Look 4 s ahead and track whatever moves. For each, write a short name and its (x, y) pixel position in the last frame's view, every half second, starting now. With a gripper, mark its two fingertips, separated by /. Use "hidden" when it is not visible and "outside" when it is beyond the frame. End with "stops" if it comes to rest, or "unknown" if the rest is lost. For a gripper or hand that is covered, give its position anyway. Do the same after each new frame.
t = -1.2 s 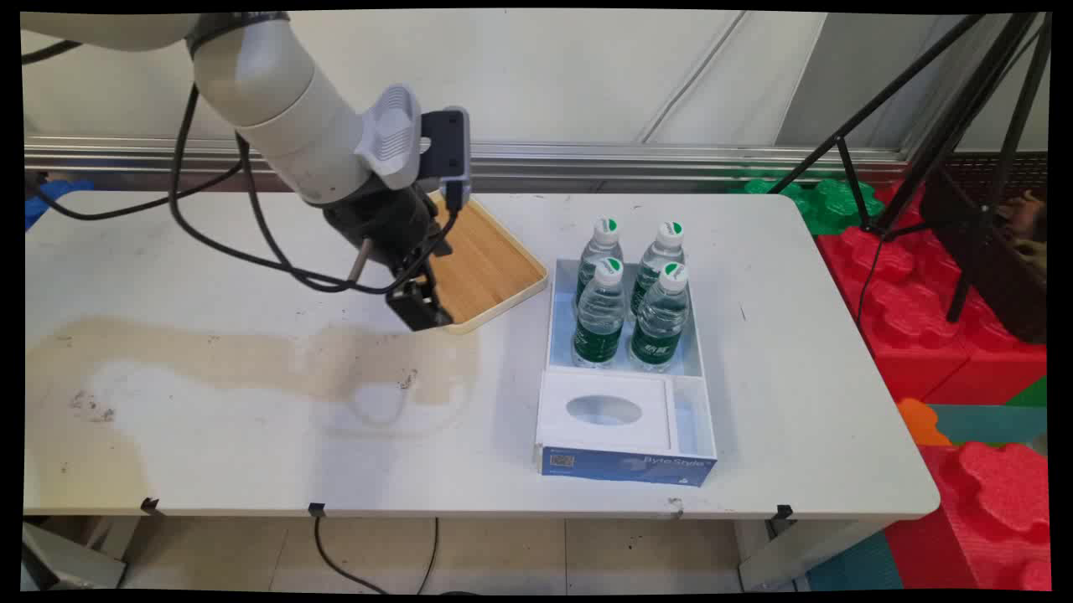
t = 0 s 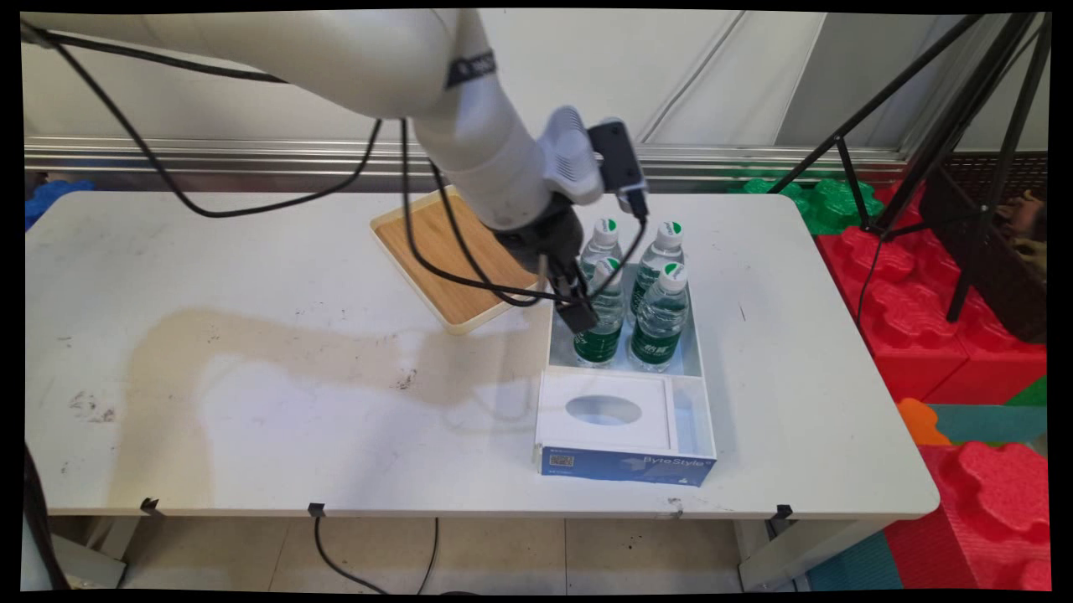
water bottle with green label: (600, 315) (600, 311) (599, 303) (599, 294) (584, 250) (526, 194) (467, 161) (440, 160) (433, 166)
robot gripper: (588, 328)/(590, 268) (604, 332)/(603, 276) (607, 322)/(604, 275) (611, 312)/(606, 273) (597, 264)/(592, 229) (542, 204)/(536, 172) (484, 169)/(477, 143) (456, 163)/(449, 139) (449, 166)/(443, 144)

